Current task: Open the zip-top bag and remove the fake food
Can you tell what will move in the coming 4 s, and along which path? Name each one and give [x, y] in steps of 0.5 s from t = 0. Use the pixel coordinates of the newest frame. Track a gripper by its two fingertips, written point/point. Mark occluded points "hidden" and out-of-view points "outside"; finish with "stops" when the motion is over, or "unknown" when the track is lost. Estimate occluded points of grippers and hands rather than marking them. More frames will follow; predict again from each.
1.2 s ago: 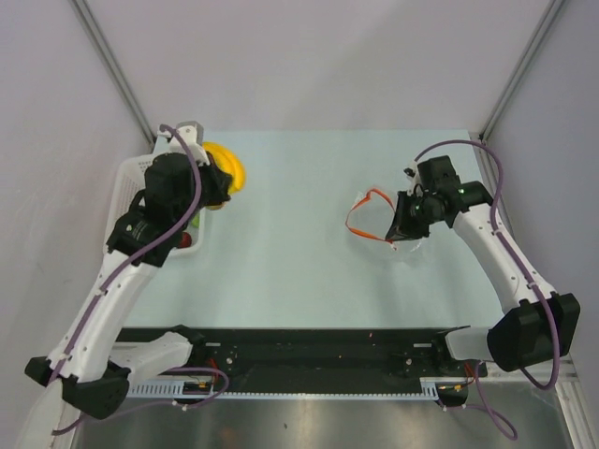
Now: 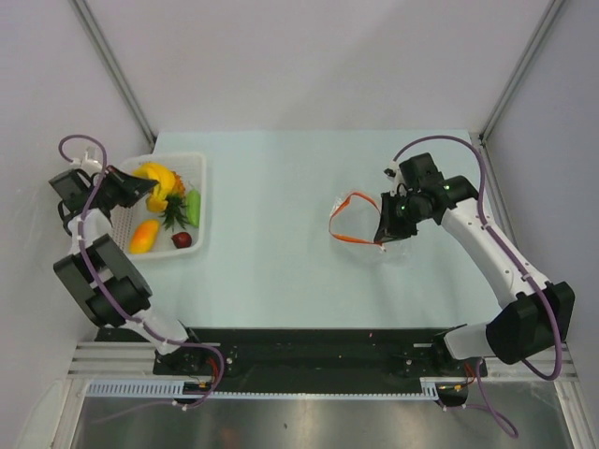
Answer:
yellow banana bunch: [154, 184] [152, 188] [157, 196] [158, 207] [157, 207] [151, 208] [144, 207] stops
clear zip-top bag with orange seal: [369, 228] [368, 228] [366, 230] [365, 230] [369, 220] [381, 198] [378, 192] [355, 198] [343, 203]
robot's left gripper: [156, 182]/[156, 182] [150, 184]/[150, 184] [147, 196]/[151, 181] [137, 183]/[147, 166] [252, 186]/[269, 181] [313, 212]/[330, 218] [292, 221]/[311, 229] [272, 238]/[291, 246] [278, 230]/[298, 239]
robot's right gripper: [376, 241]/[376, 241] [374, 242]/[374, 242] [372, 242]/[372, 242] [370, 242]/[371, 242] [371, 240]/[372, 240] [399, 204]/[400, 205] [403, 190]/[408, 190] [342, 210]/[369, 207] [352, 191]/[386, 192]

